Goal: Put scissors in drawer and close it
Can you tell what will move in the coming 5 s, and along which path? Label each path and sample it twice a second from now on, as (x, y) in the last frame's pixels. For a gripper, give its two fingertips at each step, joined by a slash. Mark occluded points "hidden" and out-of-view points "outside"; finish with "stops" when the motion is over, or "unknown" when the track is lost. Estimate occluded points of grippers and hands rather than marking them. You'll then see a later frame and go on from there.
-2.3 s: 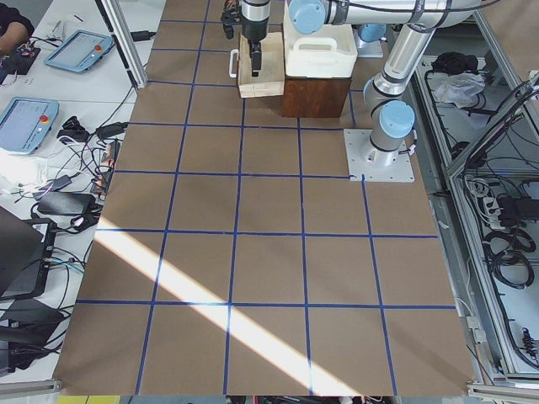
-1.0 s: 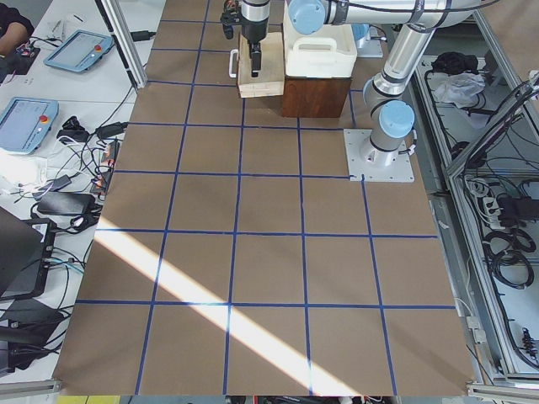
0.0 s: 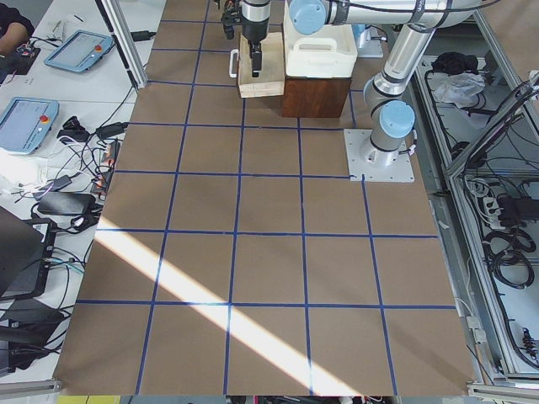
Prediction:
robot's right gripper: (233, 8)/(218, 6) (234, 10)/(220, 9) (233, 11)/(223, 9) (228, 10)/(227, 9) (228, 8)/(226, 8) (226, 1)/(224, 0) outside outside (242, 15)/(240, 15) (255, 36)/(253, 35) (256, 50)/(254, 50)

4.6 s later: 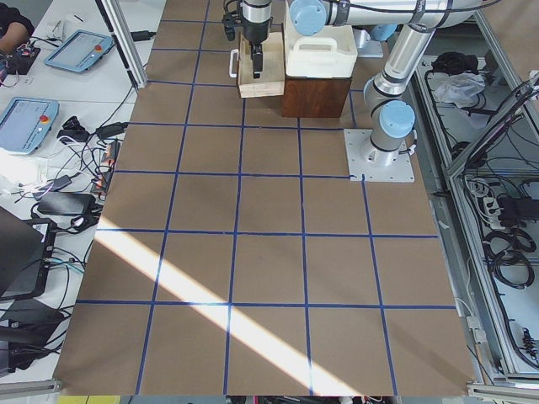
robot's right gripper: (255, 40)/(253, 39) (256, 53)/(254, 53) (257, 60)/(255, 60) (256, 62)/(255, 62) (256, 63)/(254, 63) (257, 65)/(255, 64) (257, 66)/(255, 65) (260, 66)/(253, 65) (264, 61)/(245, 57) (259, 39)/(238, 35) (259, 6)/outside

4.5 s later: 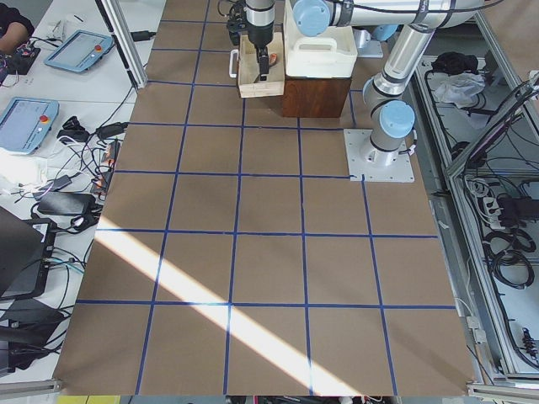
robot's left gripper: (263, 81)/(259, 63) (248, 81)/(246, 63) (230, 70)/(231, 53) (216, 72)/(219, 56) (213, 77)/(212, 62) (215, 86)/(214, 71) (222, 90)/(221, 76) (229, 88)/(227, 75) (233, 87)/(232, 73) (237, 85)/(235, 72) (240, 83)/(238, 69)
robot's right gripper: (260, 40)/(239, 35) (259, 7)/outside outside outside outside outside stops

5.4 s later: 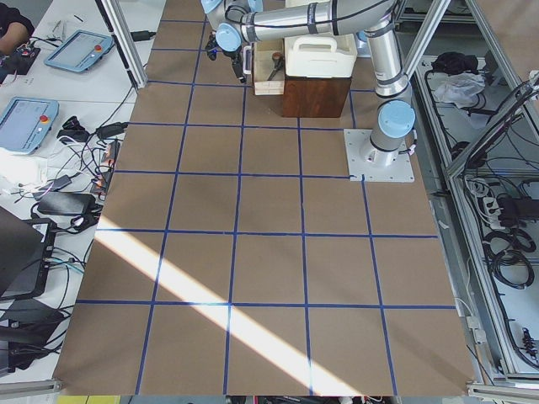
wooden drawer with white handle: (275, 63) (280, 63) (286, 63) (292, 63) (296, 63) (299, 63) stops
robot's left gripper: (245, 82)/(244, 69) (252, 79)/(250, 67) (256, 78)/(255, 65) (261, 79)/(259, 67) (266, 78)/(264, 67) (268, 78)/(267, 67) (271, 77)/(270, 66) (271, 77)/(271, 66) (258, 74)/(257, 62) (227, 76)/(226, 60) (214, 79)/(215, 62)

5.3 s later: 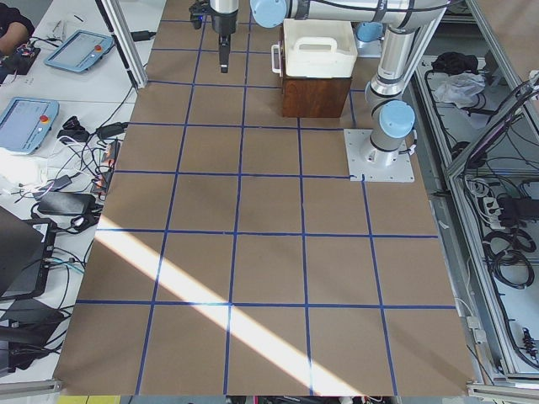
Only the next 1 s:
robot's left gripper: (224, 74)/(225, 57) (237, 69)/(236, 51) (238, 75)/(237, 57)

